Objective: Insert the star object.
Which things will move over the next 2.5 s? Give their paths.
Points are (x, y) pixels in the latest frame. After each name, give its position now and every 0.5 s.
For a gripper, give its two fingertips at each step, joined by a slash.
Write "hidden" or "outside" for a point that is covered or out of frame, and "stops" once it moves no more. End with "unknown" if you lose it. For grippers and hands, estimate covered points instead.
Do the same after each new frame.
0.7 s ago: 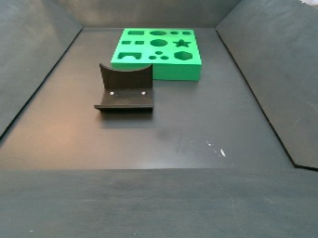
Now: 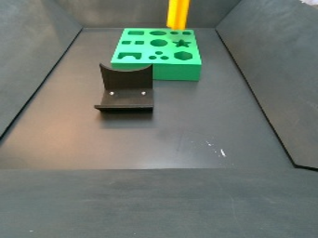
yellow star-shaped peg: (179, 8) (183, 16) (184, 20) (184, 21) (183, 23) (184, 27)
robot gripper: outside outside (175, 1)/(197, 2) (174, 2)/(197, 4) (173, 5)/(196, 7) (173, 17)/(194, 20)

